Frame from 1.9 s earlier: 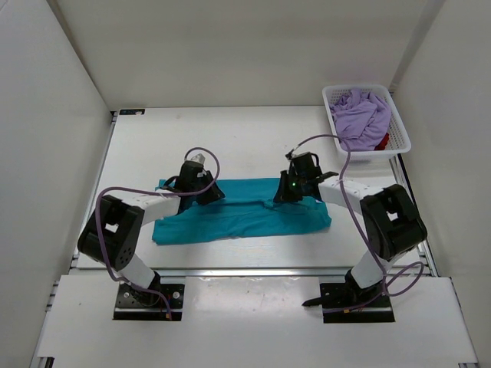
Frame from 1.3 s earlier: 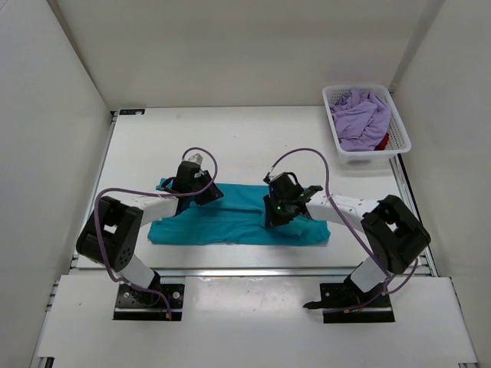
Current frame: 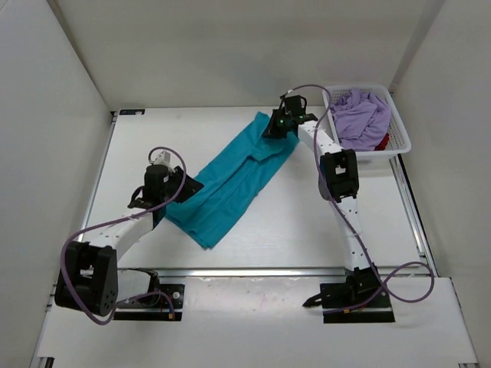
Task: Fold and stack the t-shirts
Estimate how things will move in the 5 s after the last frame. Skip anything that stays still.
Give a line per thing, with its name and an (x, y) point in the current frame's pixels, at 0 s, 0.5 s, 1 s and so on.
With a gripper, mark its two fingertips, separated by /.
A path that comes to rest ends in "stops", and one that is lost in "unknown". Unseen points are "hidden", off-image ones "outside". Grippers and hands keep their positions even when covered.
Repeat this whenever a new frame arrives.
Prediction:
teal t-shirt: (233, 179) (237, 177) (237, 177) (244, 178) (250, 179) (256, 179) (255, 181) (252, 185) (254, 168) stops
robot's left gripper: (198, 188)/(203, 184) (214, 210)/(220, 209) (211, 210)/(217, 208) (219, 210)/(225, 209) (206, 212)/(218, 212) (207, 227)/(219, 227) (217, 236)/(218, 236) (219, 226)/(220, 226) (221, 172)/(222, 171) (226, 166)/(231, 164) (226, 180)/(233, 178)
robot's right gripper: (261, 135)/(261, 135) (260, 159)/(261, 159) (247, 204)/(252, 205) (271, 196)/(272, 197) (285, 218)/(290, 220) (276, 240)/(281, 241) (275, 246)/(275, 246) (283, 232)/(283, 232) (288, 172)/(288, 172) (285, 164)/(286, 165) (271, 167)/(271, 167)

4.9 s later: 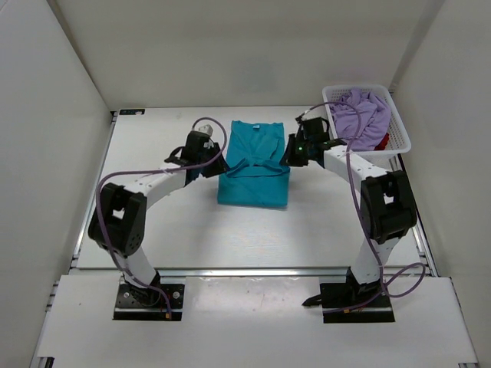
robot's left gripper: (222, 171)/(230, 169) (227, 196)/(233, 194) (225, 198)/(231, 196) (217, 199)/(223, 197) (208, 204)/(214, 202) (206, 206)/(213, 204) (209, 207)/(218, 204) (213, 202)/(221, 199) stops
robot's right gripper: (279, 163)/(279, 163) (252, 181)/(252, 181) (252, 151)/(252, 151) (254, 172)/(254, 172) (227, 173)/(227, 173) (236, 155)/(236, 155) (269, 168)/(273, 168) (256, 180)/(258, 181) (247, 177)/(253, 176) (240, 182)/(240, 181) (232, 147)/(234, 147)

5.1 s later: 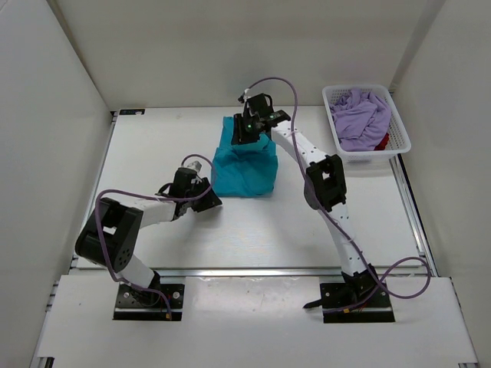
teal t-shirt: (245, 159) (245, 159) (244, 162) (241, 170) (237, 171) (233, 171) (233, 171) (233, 171) (233, 171) (243, 202) (245, 186)
robot's left gripper: (214, 205)/(221, 202) (217, 187)/(225, 184) (219, 186)/(226, 183) (213, 204)/(221, 201) (226, 172)/(233, 170) (209, 169)/(216, 165) (204, 183)/(213, 179) (193, 209)/(203, 203) (202, 205)/(202, 205) (203, 225)/(203, 225) (213, 181)/(213, 181)
robot's right gripper: (232, 143)/(236, 143) (250, 147)/(250, 147) (267, 192)/(267, 192) (283, 208)/(284, 208) (254, 176)/(254, 176) (260, 168)/(260, 168) (263, 170)/(269, 171) (261, 216)/(268, 217) (258, 210)/(258, 210) (269, 248)/(269, 248) (274, 188)/(274, 188)

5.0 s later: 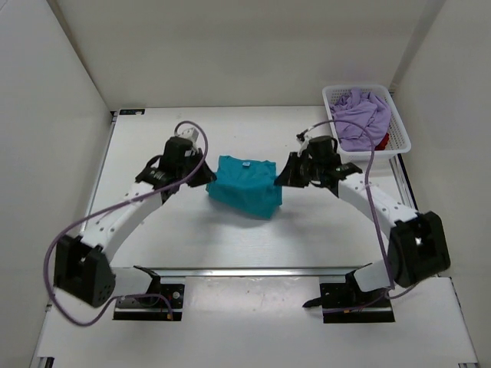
teal t-shirt: (245, 185) (243, 168) (242, 168) (236, 175) (234, 179) (233, 179) (233, 181) (233, 182) (232, 182) (235, 181) (233, 172)
robot's left gripper: (214, 176)/(215, 176) (210, 157)/(214, 154) (218, 148)/(228, 142) (227, 189)/(235, 183) (221, 178)/(230, 171) (199, 175)/(205, 167) (196, 168)/(204, 161) (212, 198)/(219, 192) (190, 176)/(193, 174) (195, 194)/(206, 188) (223, 169)/(223, 169)
robot's right gripper: (275, 183)/(275, 183) (269, 138)/(272, 139) (260, 151)/(260, 151) (272, 189)/(272, 189) (252, 172)/(252, 172) (258, 189)/(258, 189) (255, 171)/(255, 171) (249, 165)/(249, 165) (252, 148)/(255, 149) (257, 179)/(264, 180) (260, 182)/(266, 183)

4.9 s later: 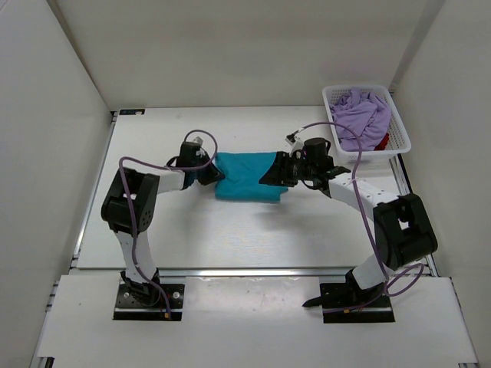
teal t-shirt: (249, 176) (135, 143) (119, 145) (119, 140) (119, 134) (122, 134) stops
purple t-shirt: (361, 120) (361, 120) (361, 120) (361, 120) (361, 120) (361, 120) (361, 120) (361, 120) (361, 120) (357, 118) (282, 123)
robot's left gripper: (222, 176)/(222, 176) (124, 149)/(125, 146) (126, 152)/(127, 149) (149, 134)/(150, 131) (142, 142)/(150, 123) (168, 154)/(180, 137) (267, 193)/(286, 196) (271, 229)/(289, 237) (269, 226)/(287, 234) (263, 210)/(282, 216) (223, 189)/(235, 186)
robot's right gripper: (260, 181)/(266, 182) (259, 185)/(264, 186) (249, 193)/(254, 193) (250, 191)/(256, 192) (244, 186)/(253, 187) (250, 171)/(250, 171) (334, 112)/(334, 112) (362, 121)/(367, 125) (360, 121)/(360, 121) (364, 86)/(364, 86) (328, 52)/(328, 52)

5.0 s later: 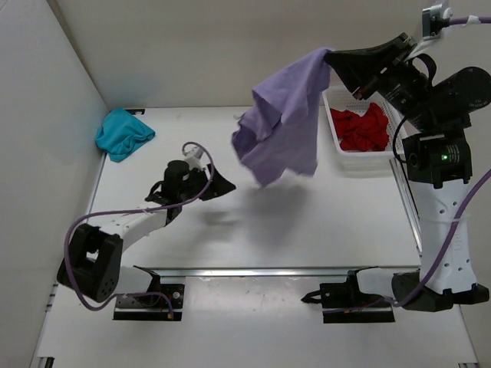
purple t-shirt: (282, 123) (269, 189) (264, 218) (264, 218) (264, 217) (252, 190) (219, 119) (229, 193) stops
robot's left gripper: (223, 189)/(235, 186) (198, 188)/(210, 183) (201, 195)/(214, 190) (192, 178)/(201, 171) (171, 172)/(178, 163) (171, 171)/(178, 162) (159, 166)/(166, 156) (162, 177)/(171, 168) (170, 200)/(179, 191) (163, 188)/(174, 176) (176, 188)/(178, 185)
robot's right gripper: (328, 52)/(328, 52) (279, 126)/(279, 126) (280, 115)/(281, 116) (216, 242)/(223, 235) (208, 229)/(216, 221) (216, 196)/(216, 196) (241, 56)/(241, 56) (298, 205)/(299, 205) (298, 198)/(304, 199) (290, 205)/(298, 206) (287, 211)/(289, 210)

